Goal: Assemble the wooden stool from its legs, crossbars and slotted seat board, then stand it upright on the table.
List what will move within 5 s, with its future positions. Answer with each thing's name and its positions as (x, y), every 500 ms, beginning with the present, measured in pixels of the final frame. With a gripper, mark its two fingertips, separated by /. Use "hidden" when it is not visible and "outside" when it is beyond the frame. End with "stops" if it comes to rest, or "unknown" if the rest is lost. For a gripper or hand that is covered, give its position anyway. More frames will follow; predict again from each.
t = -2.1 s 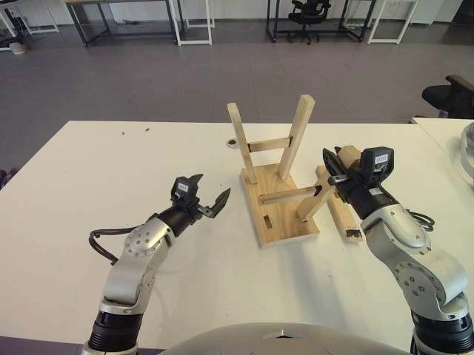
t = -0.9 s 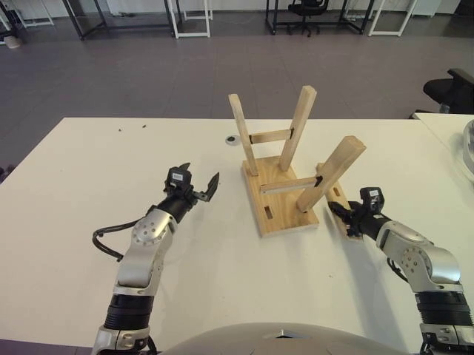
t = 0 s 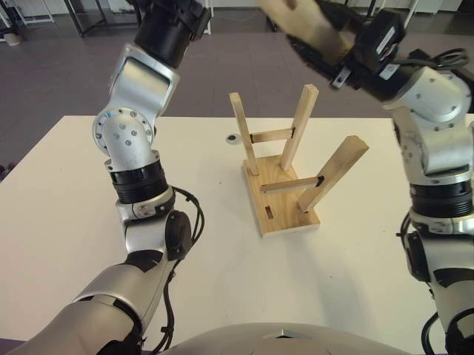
wooden stool: (287, 169) (287, 169) (287, 169) (287, 169) (271, 170) (258, 170) (258, 171) (257, 171) (260, 170) (264, 169) (269, 167)
wooden leg with slot: (288, 7) (276, 6) (261, 12) (187, 138) (196, 184) (196, 178) (213, 173) (215, 175) (221, 175) (227, 175) (233, 175)
left gripper: outside outside outside (159, 108)/(176, 103) (162, 166)/(175, 158) (169, 156)/(181, 150) (195, 147)/(212, 142) (198, 150)/(214, 145) (200, 117)/(221, 114) (201, 75)/(229, 73) (202, 33)/(237, 33)
right gripper: (287, 35)/(315, 1) (269, 33)/(298, 0) (264, 37)/(295, 0) (349, 132)/(374, 120) (295, 207)/(307, 190) (291, 201)/(305, 184) (322, 158)/(347, 150) (247, 148)/(271, 127) (256, 120)/(281, 100) (286, 87)/(312, 70) (315, 55)/(344, 41)

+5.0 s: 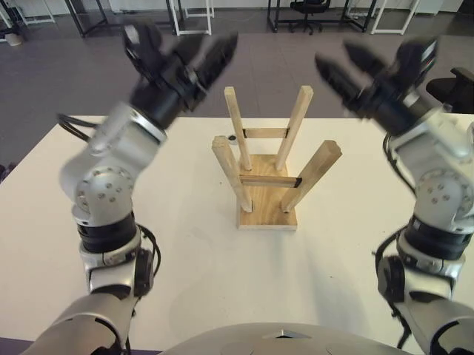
wooden stool: (269, 167) (267, 168) (266, 168) (257, 183) (245, 202) (247, 196) (251, 189) (254, 178) (254, 184) (252, 200) (254, 199)
wooden leg with slot: (233, 175) (233, 176) (233, 178) (214, 182) (192, 187) (204, 167) (216, 152) (218, 157) (219, 177) (218, 199) (218, 198)
left gripper: (202, 33)/(237, 33) (209, 69)/(238, 73) (216, 106)/(240, 112) (189, 149)/(209, 159) (154, 193)/(171, 209) (165, 196)/(185, 222) (178, 198)/(200, 217) (179, 206)/(198, 219) (183, 211)/(195, 231) (190, 221)/(196, 249) (202, 221)/(208, 238)
right gripper: (315, 55)/(344, 41) (311, 81)/(336, 71) (307, 108)/(328, 100) (305, 179)/(319, 164) (303, 262)/(309, 237) (307, 250)/(313, 229) (300, 232)/(313, 216) (311, 223)/(327, 209) (317, 228)/(328, 207) (313, 245)/(318, 215) (300, 237)/(307, 219)

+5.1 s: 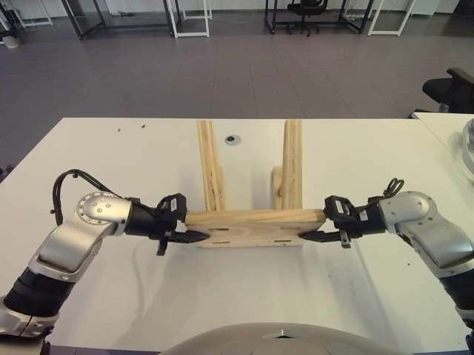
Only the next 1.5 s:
wooden stool: (254, 198) (266, 202) (267, 244) (268, 235)
left gripper: (204, 221)/(210, 236) (190, 198)/(197, 204) (181, 220)/(189, 216) (194, 202)/(205, 195)
right gripper: (298, 235)/(305, 220) (333, 212)/(341, 204) (346, 214)/(353, 221) (339, 186)/(350, 204)

